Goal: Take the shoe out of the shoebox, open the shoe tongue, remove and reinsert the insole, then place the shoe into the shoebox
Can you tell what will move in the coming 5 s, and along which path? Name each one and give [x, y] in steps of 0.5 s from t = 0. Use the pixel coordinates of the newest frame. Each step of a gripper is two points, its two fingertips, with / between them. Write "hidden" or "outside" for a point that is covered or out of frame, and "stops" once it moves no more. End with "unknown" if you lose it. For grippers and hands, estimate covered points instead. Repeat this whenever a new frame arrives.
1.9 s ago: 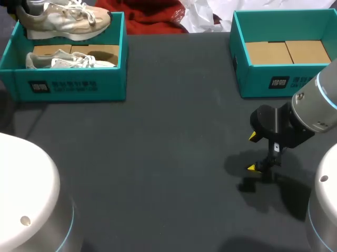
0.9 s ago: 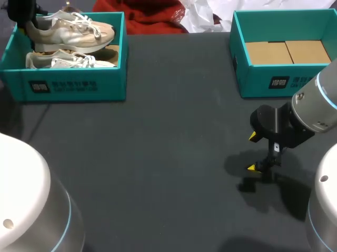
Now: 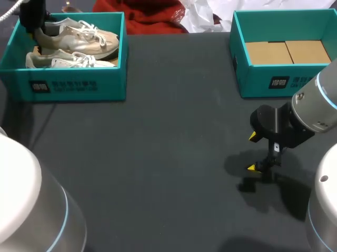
robot's left gripper: [38, 39]/[34, 39] [38, 43]/[34, 42] [39, 46]/[34, 45] [40, 47]/[34, 46] [45, 45]/[30, 44] [47, 36]/[25, 35] [44, 30]/[23, 29] [34, 36]/[12, 35] [29, 50]/[7, 49] [34, 57]/[12, 56] [37, 63]/[15, 62]

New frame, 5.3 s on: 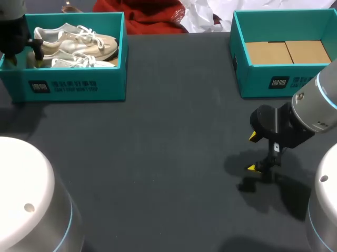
white and navy sneaker: [71, 68] [71, 68] [71, 68] [71, 68] [70, 67] [64, 59] [57, 43] [51, 25] [45, 7] [54, 25] [62, 42]
robot's left gripper: [38, 66]/[17, 64] [41, 71]/[20, 70] [41, 75]/[22, 74] [37, 76]/[26, 76] [32, 74]/[26, 74] [25, 67]/[20, 67] [14, 48]/[8, 47] [1, 26]/outside outside outside [10, 49]/[2, 48]

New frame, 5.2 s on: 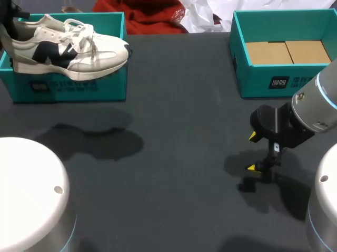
white and navy sneaker: [66, 49] [91, 85] [115, 118] [134, 138] [150, 150] [163, 158] [168, 160] stops
robot's left gripper: [9, 50]/[1, 49] [30, 84]/[23, 84] [57, 119]/[49, 119] [72, 134]/[65, 134] [91, 146]/[85, 146] [112, 154]/[106, 154] [117, 156]/[111, 156] [118, 156]/[112, 156] [124, 155]/[111, 154] [127, 139]/[95, 143] [97, 119]/[65, 134]

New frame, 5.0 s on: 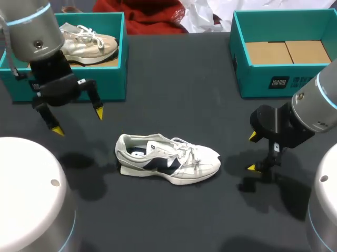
robot's left gripper: [97, 119]/[65, 134] [83, 115]/[56, 136] [76, 113]/[56, 135] [75, 123]/[62, 145] [73, 128]/[62, 151] [79, 138]/[69, 161] [88, 140]/[79, 163] [94, 141]/[85, 162] [103, 142]/[96, 164] [111, 143]/[105, 164] [116, 143]/[111, 166]

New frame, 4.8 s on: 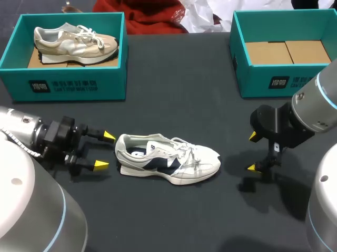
robot's left gripper: [114, 143]/[108, 165] [120, 143]/[114, 165] [123, 144]/[118, 166] [127, 145]/[121, 168] [130, 145]/[125, 168] [134, 146]/[129, 168] [137, 146]/[132, 168] [140, 148]/[136, 168] stops
robot's right gripper: [251, 171]/[252, 144] [251, 171]/[252, 144] [251, 171]/[252, 144] [251, 171]/[252, 144] [251, 171]/[252, 144] [251, 171]/[252, 144] [251, 171]/[252, 144] [251, 171]/[252, 144] [251, 171]/[252, 144] [244, 166]/[247, 139] [215, 148]/[232, 129]

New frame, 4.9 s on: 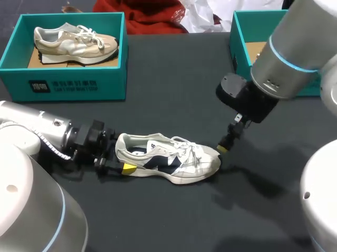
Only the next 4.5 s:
robot's right gripper: [220, 150]/[233, 129] [201, 143]/[222, 126] [169, 137]/[200, 131] [160, 135]/[193, 131] [154, 140]/[184, 135] [149, 143]/[178, 138] [145, 147]/[173, 139] [144, 147]/[170, 139] [149, 153]/[175, 144] [159, 151]/[180, 144]

